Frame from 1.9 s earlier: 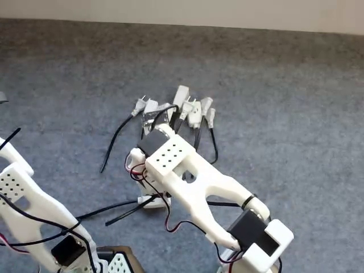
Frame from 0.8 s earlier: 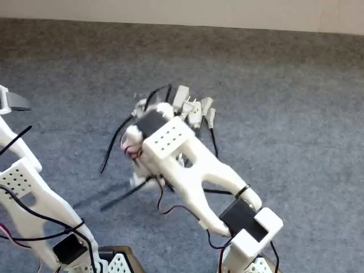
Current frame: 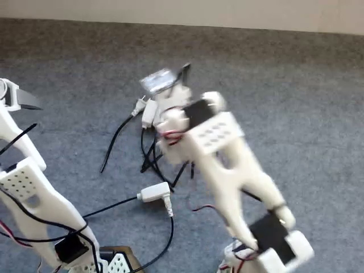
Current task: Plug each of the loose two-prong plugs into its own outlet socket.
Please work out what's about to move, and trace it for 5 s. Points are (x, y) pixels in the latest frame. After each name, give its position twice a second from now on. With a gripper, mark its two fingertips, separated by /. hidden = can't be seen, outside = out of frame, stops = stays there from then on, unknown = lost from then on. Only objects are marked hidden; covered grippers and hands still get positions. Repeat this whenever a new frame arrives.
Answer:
white outlet socket with plug inserted: (155, 192) (155, 192) (155, 192) (154, 191) (154, 189) hidden hidden hidden (5, 97) stops
white two-prong plug with black cord: (168, 205) (168, 205) (168, 205) (166, 202) (165, 199) (107, 157) (49, 115) (16, 90) (20, 91) stops
left gripper: (43, 109)/(41, 107) (90, 155)/(86, 144) (138, 200)/(131, 181) (144, 199)/(140, 182) (151, 198)/(150, 184) outside outside outside (16, 100)/(0, 96) (59, 106)/(44, 101) (113, 113)/(98, 109)
right gripper: (180, 160)/(192, 152) (211, 179)/(224, 174) (243, 197)/(256, 196) stops

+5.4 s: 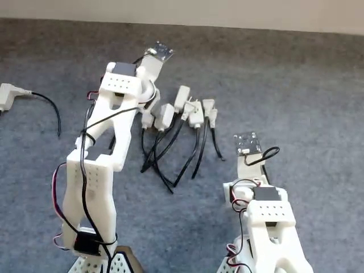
white outlet socket with black cord: (149, 114) (140, 118) (129, 124) (123, 191) (129, 219) (127, 211) (125, 207) (124, 204) (124, 206) (124, 206) (124, 200)
left gripper: (156, 118)/(142, 114) (145, 126)/(134, 118) (132, 135)/(124, 123) (123, 202)/(121, 187) (128, 226)/(127, 212) (128, 210)/(125, 199) (123, 209)/(119, 197) (123, 216)/(118, 199) (125, 218)/(121, 201) (125, 219)/(121, 202) (126, 209)/(122, 195)

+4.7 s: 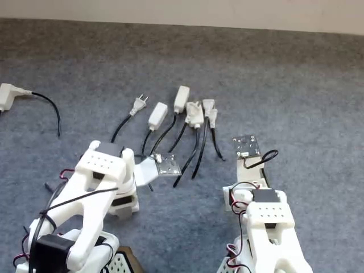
white outlet socket with black cord: (124, 206) (127, 185) (133, 183) (135, 195) (134, 194) (133, 216) (133, 222) (134, 223) (135, 224) (136, 225) (126, 200)
left gripper: (125, 219)/(121, 202) (128, 195)/(124, 180) (132, 193)/(129, 177) (131, 202)/(129, 186) (127, 193)/(123, 179) (123, 226)/(120, 207) (122, 230)/(121, 215) (125, 231)/(124, 215) (132, 235)/(131, 217) (138, 238)/(137, 218) (128, 197)/(125, 187)

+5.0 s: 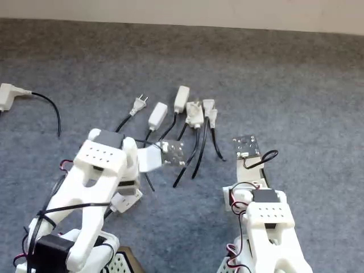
white outlet socket with black cord: (126, 200) (119, 195) (119, 195) (119, 195) (124, 194) (133, 198) (152, 214) (152, 202) (147, 194) (144, 191) (155, 201)
left gripper: (128, 197)/(125, 187) (127, 194)/(120, 181) (139, 201)/(115, 184) (126, 204)/(113, 192) (128, 205)/(119, 190) (133, 210)/(130, 193) (148, 225)/(150, 208) (150, 206)/(149, 193) (150, 200)/(146, 179) (136, 181)/(125, 157) (145, 196)/(137, 167)

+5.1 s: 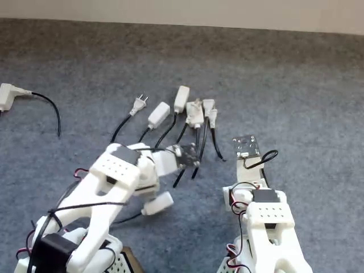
white outlet socket with black cord: (158, 204) (150, 234) (150, 234) (148, 232) (145, 230) (144, 225) (155, 215) (165, 205) stops
left gripper: (148, 201)/(141, 171) (158, 214)/(157, 187) (136, 230)/(142, 206) (130, 236)/(138, 215) (135, 236)/(142, 217) (140, 234)/(147, 217) (150, 224)/(155, 207) (160, 214)/(162, 197) (156, 209)/(153, 185) (130, 154)/(115, 146) (107, 162)/(94, 160)
right gripper: (244, 201)/(257, 200) (244, 201)/(257, 200) (244, 201)/(257, 200) (244, 201)/(257, 200) (243, 201)/(256, 200) (242, 201)/(255, 200) (242, 201)/(255, 200) (242, 201)/(255, 200) (242, 201)/(255, 200) (239, 191)/(252, 189) (221, 147)/(234, 143)

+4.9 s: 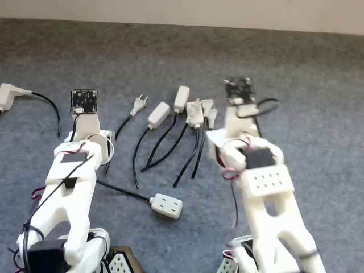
white two-prong plug with black cord: (208, 106) (208, 106) (210, 107) (227, 129) (254, 164) (252, 166) hidden (249, 174) (252, 172) (254, 173) (252, 176)
right gripper: (224, 152)/(238, 148) (209, 126)/(220, 124) (206, 115)/(215, 113) (228, 135)/(234, 131) (256, 171)/(262, 165) (254, 173)/(260, 168) (252, 175)/(257, 169) (250, 178)/(256, 172) (253, 178)/(259, 172) (256, 179)/(261, 173) (254, 183)/(260, 177)

